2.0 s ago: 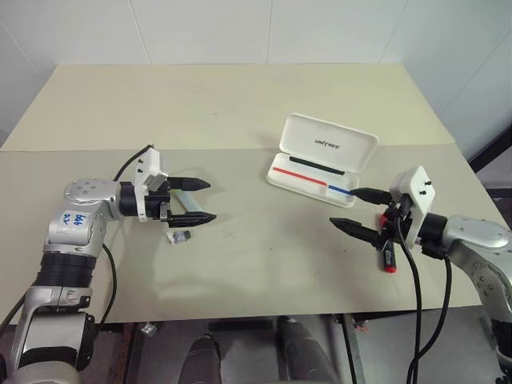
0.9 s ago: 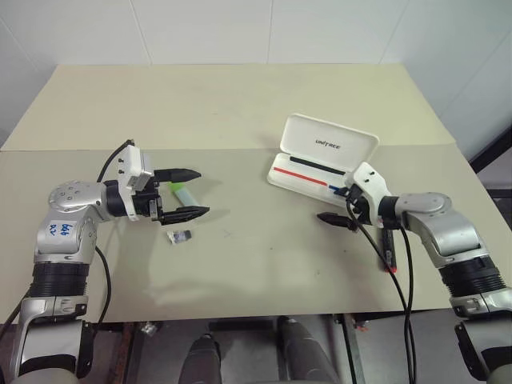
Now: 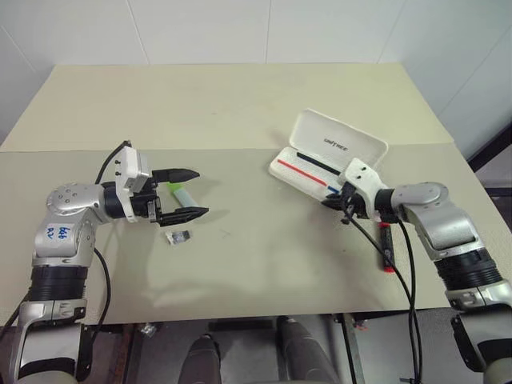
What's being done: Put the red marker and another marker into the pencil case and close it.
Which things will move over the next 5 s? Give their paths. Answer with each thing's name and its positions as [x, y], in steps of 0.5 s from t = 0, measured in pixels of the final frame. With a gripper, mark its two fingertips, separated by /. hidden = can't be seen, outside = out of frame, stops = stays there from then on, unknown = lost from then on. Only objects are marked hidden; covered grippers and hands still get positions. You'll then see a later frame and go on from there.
white pencil case: [329, 158] [292, 186] [269, 208] stops
red and black marker: [387, 242] [387, 242] [387, 242] [387, 242] [387, 242] [387, 242] [388, 242] [388, 229] [364, 195] [293, 220] [277, 218]
left gripper: [199, 174]/[209, 210] [203, 175]/[211, 211] [205, 177]/[212, 213] [206, 179]/[214, 214] [213, 180]/[219, 216] [219, 184]/[225, 220] [227, 185]/[231, 221] [227, 185]/[231, 221] [225, 182]/[230, 217] [217, 179]/[223, 214] [214, 182]/[221, 217]
right gripper: [326, 197]/[321, 202] [304, 225]/[300, 232] [290, 246]/[289, 255] [290, 243]/[292, 263] [308, 221]/[308, 261] [386, 199]/[363, 226] [392, 224]/[368, 237] [381, 218]/[373, 223] [351, 184]/[346, 193] [279, 212]/[278, 222] [265, 204]/[264, 226]

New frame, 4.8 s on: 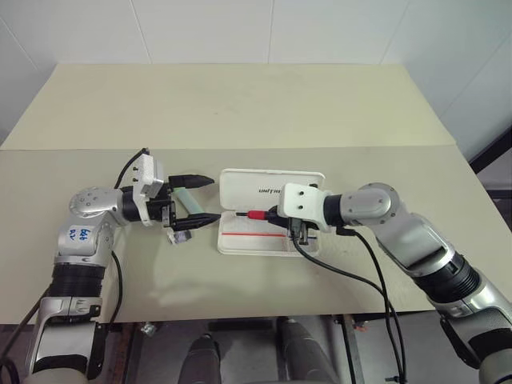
green highlighter: [186, 199] [186, 199] [186, 199] [186, 199] [186, 199] [186, 199] [185, 199] [183, 200] [180, 202] [190, 197] [222, 183]
left gripper: [214, 182]/[222, 216] [214, 183]/[221, 218] [185, 169]/[208, 190] [167, 173]/[198, 186] [157, 180]/[187, 188] [154, 180]/[179, 186] [158, 177]/[181, 182] [161, 178]/[185, 183] [163, 185]/[186, 189] [180, 183]/[199, 189] [219, 169]/[234, 181]
right gripper: [268, 210]/[266, 220] [262, 194]/[259, 234] [295, 199]/[283, 237] [314, 202]/[301, 239] [316, 203]/[306, 239] [316, 201]/[306, 237] [317, 199]/[306, 235] [317, 198]/[307, 233] [318, 198]/[308, 233] [321, 199]/[310, 234] [328, 201]/[316, 236]

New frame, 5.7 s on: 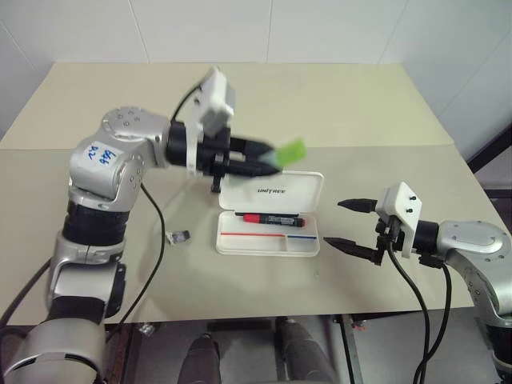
green highlighter: [268, 162] [257, 209] [255, 230] [257, 236] [258, 241] stops
small wrapped eraser: [179, 236] [179, 236] [179, 236] [179, 236] [179, 236] [179, 236] [180, 234] [193, 223] [248, 209] [304, 194] [315, 229]
left gripper: [274, 149]/[282, 170] [267, 199]/[269, 218] [266, 219]/[266, 238] [267, 212]/[268, 240] [255, 210]/[255, 247] [194, 207]/[199, 238] [181, 219]/[185, 241] [193, 218]/[197, 228] [247, 204]/[251, 214] [302, 190]/[306, 201] [314, 222]/[317, 235]
right gripper: [337, 204]/[323, 238] [338, 206]/[324, 241] [338, 208]/[323, 243] [337, 209]/[323, 244] [337, 210]/[323, 246] [336, 208]/[323, 244] [334, 208]/[322, 244] [337, 210]/[326, 246] [345, 209]/[334, 247] [352, 209]/[342, 249] [359, 221]/[345, 259]

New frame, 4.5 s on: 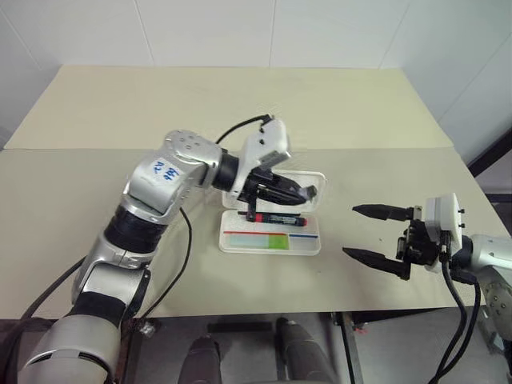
white pencil case: [270, 211] [270, 211] [270, 211] [270, 211] [270, 211] [270, 211] [270, 211] [271, 214] [271, 225] [267, 233] [267, 233]
small wrapped eraser: [304, 194] [315, 229] [305, 237] [305, 243] [305, 243] [305, 243] [305, 243] [305, 243] [305, 243] hidden hidden
left gripper: [302, 190]/[306, 201] [314, 222]/[317, 235] [306, 224]/[307, 244] [309, 216]/[307, 250] [308, 201]/[305, 244] [281, 182]/[277, 216] [249, 178]/[247, 194] [237, 182]/[235, 187] [252, 194]/[252, 198] [254, 230]/[254, 234] [262, 221]/[261, 224]
right gripper: [352, 209]/[342, 249] [359, 221]/[345, 259] [363, 221]/[346, 259] [362, 218]/[346, 256] [360, 213]/[344, 251] [360, 206]/[347, 244] [362, 198]/[354, 237] [370, 194]/[368, 231] [381, 185]/[380, 221] [379, 191]/[378, 227] [378, 194]/[377, 230]

